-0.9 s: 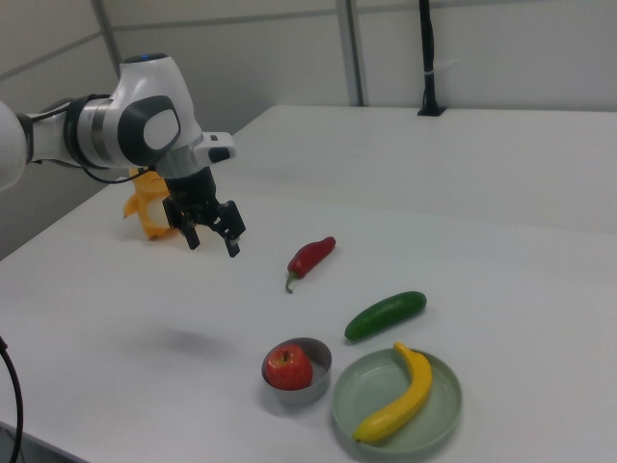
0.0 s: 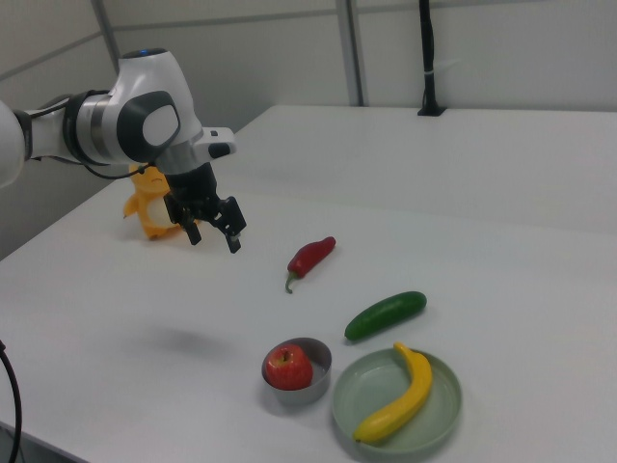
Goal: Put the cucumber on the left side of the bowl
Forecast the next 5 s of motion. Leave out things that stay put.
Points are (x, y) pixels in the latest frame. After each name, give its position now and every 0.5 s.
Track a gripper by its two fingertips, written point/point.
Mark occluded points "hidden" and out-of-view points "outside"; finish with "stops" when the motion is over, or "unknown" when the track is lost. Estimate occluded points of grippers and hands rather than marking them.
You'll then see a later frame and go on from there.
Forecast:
green cucumber: (386, 314) (386, 314) (386, 314) (386, 314) (386, 315) (387, 317) (390, 314) (382, 304) (334, 284) (285, 264) (255, 287)
gripper: (236, 251)/(200, 244) (251, 251)/(216, 240) (338, 278)/(308, 259) (403, 295)/(373, 273) (414, 321)/(387, 298) (409, 320)/(382, 297) (403, 323)/(390, 312) (410, 310)/(396, 299) (368, 265)/(355, 255) (305, 259)/(291, 251) (265, 287)/(248, 281)

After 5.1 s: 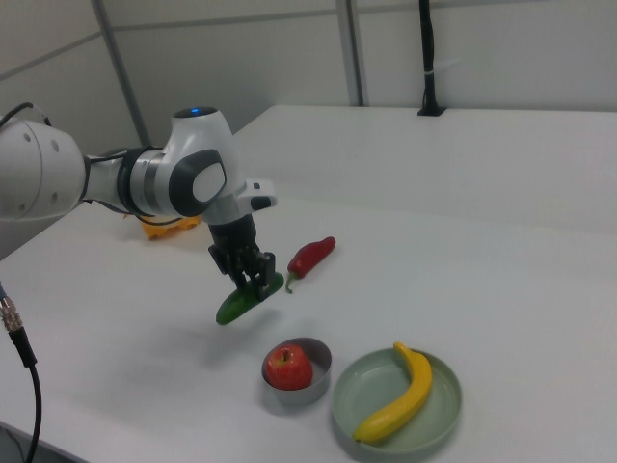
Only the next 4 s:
green cucumber: (249, 297) (252, 327) (256, 342) (261, 349) stops
gripper: (265, 298)/(247, 293) (264, 332)/(244, 329) (281, 338)/(249, 335) (287, 321)/(248, 317) (274, 261)/(241, 250) (262, 249)/(229, 239) (257, 256)/(225, 242) (257, 259)/(224, 246) (256, 261)/(221, 250)

